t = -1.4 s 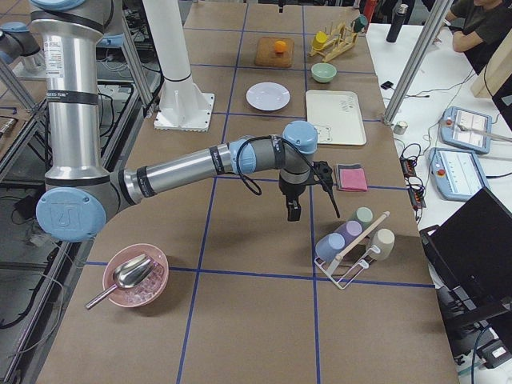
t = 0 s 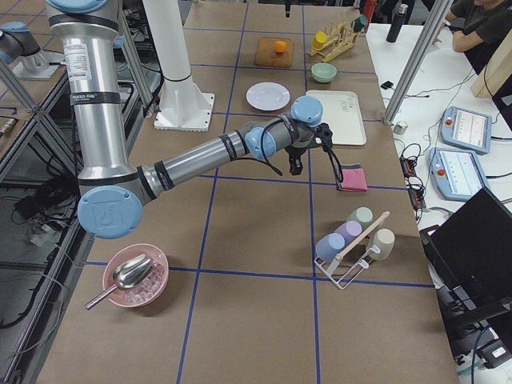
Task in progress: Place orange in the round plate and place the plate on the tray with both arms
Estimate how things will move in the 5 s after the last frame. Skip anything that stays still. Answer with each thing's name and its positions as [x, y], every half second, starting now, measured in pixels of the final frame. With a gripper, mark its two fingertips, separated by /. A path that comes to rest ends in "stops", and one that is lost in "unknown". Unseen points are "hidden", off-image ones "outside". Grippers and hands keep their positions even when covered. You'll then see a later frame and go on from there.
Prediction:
orange: [280, 46] [280, 46] [280, 46] [280, 46] [280, 46] [280, 46] [280, 46] [280, 48] [276, 56] [273, 65] [272, 77]
left gripper: [293, 174]/[299, 174] [288, 154]/[294, 153] [284, 133]/[289, 132] [279, 120]/[284, 118] [275, 116]/[279, 114] [270, 112]/[275, 110] [268, 111]/[273, 109] [266, 109]/[271, 108] [265, 107]/[268, 108] [263, 104]/[266, 108] [262, 103]/[264, 108]
right gripper: [286, 18]/[289, 16] [286, 24]/[288, 22] [286, 30]/[288, 27] [285, 36]/[287, 33] [285, 42]/[286, 38] [284, 48]/[285, 43] [283, 50]/[284, 44] [282, 53]/[283, 47] [280, 61]/[281, 55] [278, 69]/[279, 63] [277, 73]/[278, 67]

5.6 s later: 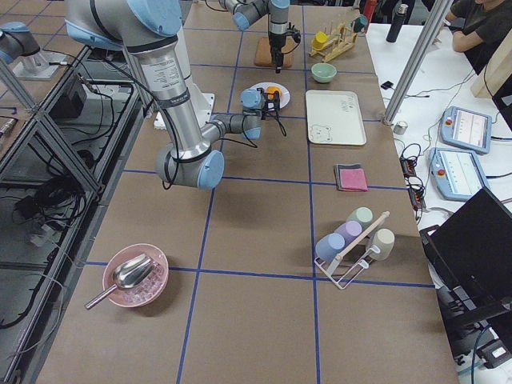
orange: [273, 92] [273, 92] [274, 87] [274, 86] [274, 85] [274, 84] [275, 82] [278, 77] [290, 74] [318, 87] [335, 105]
round white plate: [268, 96] [268, 95] [269, 91] [269, 90] [269, 88] [270, 87] [271, 85] [274, 80] [286, 78] [314, 90] [330, 108]
left gripper: [261, 102]/[262, 107] [261, 100]/[262, 104] [261, 96]/[262, 99] [261, 94]/[262, 97] [261, 92]/[262, 95] [261, 90]/[262, 94] [262, 87]/[263, 90] [264, 81]/[265, 84] [274, 77]/[274, 81] [300, 87]/[299, 91] [316, 103]/[315, 106]
right gripper: [278, 74]/[278, 68] [279, 70]/[280, 64] [282, 66]/[282, 61] [282, 64]/[283, 59] [283, 63]/[284, 58] [283, 61]/[284, 57] [283, 60]/[284, 55] [284, 59]/[285, 55] [286, 54]/[286, 49] [291, 40]/[292, 36] [295, 30]/[295, 27]

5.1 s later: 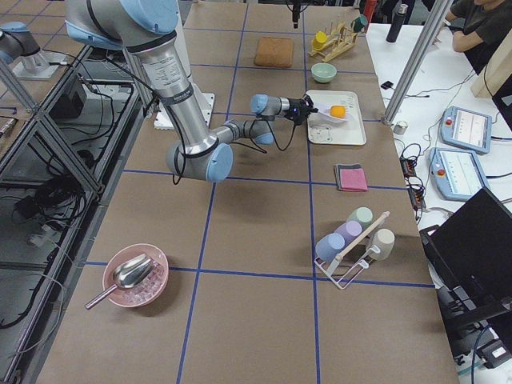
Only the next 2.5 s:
left gripper: [318, 109]/[318, 112] [319, 105]/[317, 113] [316, 111]/[313, 119] [311, 125]/[307, 130] [321, 150]/[317, 152] [332, 172]/[329, 174]

